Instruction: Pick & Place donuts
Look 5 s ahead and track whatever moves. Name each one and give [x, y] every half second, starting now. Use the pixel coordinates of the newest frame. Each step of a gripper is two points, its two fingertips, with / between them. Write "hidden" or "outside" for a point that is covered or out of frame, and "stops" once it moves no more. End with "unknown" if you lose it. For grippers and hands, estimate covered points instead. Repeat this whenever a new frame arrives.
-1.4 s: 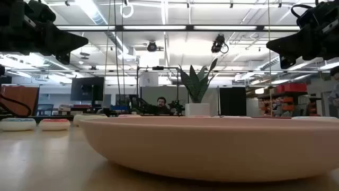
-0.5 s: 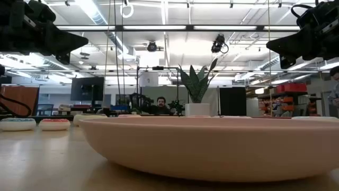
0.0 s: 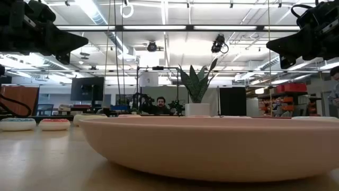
robot's right gripper: [268, 44]/[267, 46] [268, 45]/[266, 46] [263, 39]/[262, 40] [257, 84]/[257, 88] [254, 101]/[256, 101] [243, 115]/[246, 112] [244, 127]/[246, 123] [237, 109]/[241, 108] [251, 107]/[259, 105] [252, 113]/[261, 112] [251, 112]/[265, 109]

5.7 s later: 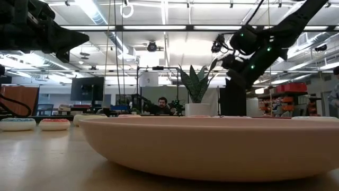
pink plate: [218, 147] [218, 147] [218, 147] [217, 148] [215, 148] [214, 148] [214, 148] [214, 148] [212, 147] [210, 146] [209, 145]
pink donut with chocolate drizzle: [232, 124] [232, 124] [230, 123] [224, 118] [216, 113] [208, 107] [203, 87] [198, 67] [180, 77] [156, 105] [151, 112]
robot's left gripper: [88, 40]/[88, 39] [88, 40]/[88, 40] [88, 40]/[88, 40] [88, 41]/[88, 40] [88, 41]/[88, 41] [88, 41]/[88, 41] [88, 41]/[88, 41] [88, 40]/[88, 40] [85, 33]/[85, 33] [81, 37]/[81, 36] [85, 35]/[84, 35]
robot's right gripper: [218, 102]/[222, 103] [231, 91]/[220, 99] [250, 116]/[234, 115] [238, 127]/[219, 122] [229, 116]/[212, 114] [224, 100]/[205, 100] [213, 100]/[201, 100] [198, 56]/[196, 59] [169, 79]/[168, 84] [151, 99]/[150, 103] [152, 88]/[148, 103]

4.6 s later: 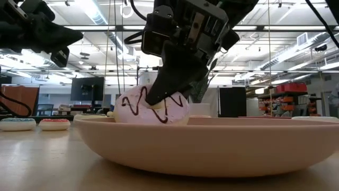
robot's left gripper: [82, 37]/[82, 37] [85, 37]/[85, 36] [88, 47]/[88, 47] [95, 58]/[95, 57] [98, 62]/[98, 62] stops
robot's right gripper: [150, 100]/[150, 105] [153, 77]/[149, 93] [203, 51]/[199, 55] [233, 102]/[231, 103] [182, 103]/[185, 102] [167, 119]/[175, 116] [172, 124]/[178, 123] [188, 107]/[190, 106] [256, 110]/[260, 109] [263, 110]/[268, 110] [264, 114]/[272, 112]

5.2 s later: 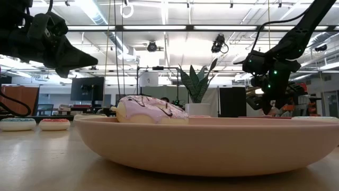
chocolate donut with white drizzle: [90, 120] [90, 120] [90, 120] [90, 120] [90, 120] [90, 120] [98, 114] [132, 84] [179, 68] [196, 79] [207, 83]
robot's left gripper: [97, 63]/[97, 62] [97, 63]/[97, 62] [97, 62]/[97, 62] [109, 68]/[109, 68] [114, 84]/[117, 86] [79, 107]/[93, 109] [82, 118]/[93, 119] [118, 93]/[121, 93] [177, 67]/[179, 65] [203, 73]/[205, 71] [203, 83]/[205, 81]
robot's right gripper: [265, 114]/[276, 110] [265, 113]/[277, 108] [244, 100]/[254, 95] [222, 87]/[225, 90] [233, 98]/[236, 99] [239, 98]/[240, 98] [239, 97]/[240, 97] [239, 97]/[240, 97] [250, 85]/[247, 88] [262, 76]/[257, 81] [262, 75]/[257, 81]

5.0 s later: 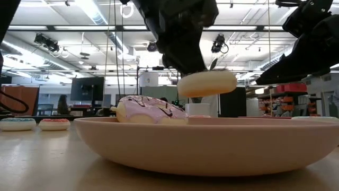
pink donut with chocolate drizzle: [151, 114] [149, 113] [145, 114] stops
chocolate donut with white drizzle: [207, 83] [210, 96] [215, 112] stops
bright pink frosted donut: hidden [335, 136] [335, 136] [335, 136] [335, 136] [335, 136] [334, 132] [332, 122] [331, 114] hidden hidden
robot's left gripper: [203, 83]/[205, 81] [207, 93]/[209, 93] [203, 104]/[208, 103] [185, 55]/[191, 49] [116, 98]/[122, 108] [111, 99]/[117, 99] [120, 94]/[127, 93] [121, 94]/[128, 93] [121, 95]/[127, 93] [113, 107]/[121, 109] [113, 106]/[121, 108]
robot's right gripper: [262, 75]/[257, 81] [261, 74]/[256, 80] [261, 74]/[256, 80] [262, 75]/[257, 82] [261, 89]/[260, 93] [288, 105]/[268, 108] outside/[319, 127] outside/[324, 136] [306, 105]/[304, 105] [250, 103]/[250, 103] [246, 108]/[246, 108]

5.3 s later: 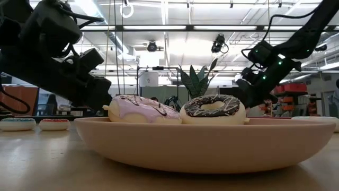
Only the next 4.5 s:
robot's right gripper: [240, 110]/[241, 110] [240, 114]/[241, 114] [241, 112]/[244, 112] [244, 112]/[249, 113] [242, 109]/[250, 108] [212, 85]/[214, 86] [268, 101]/[257, 104] [309, 124]/[301, 120] [323, 112]/[320, 108] [327, 132]/[320, 125]

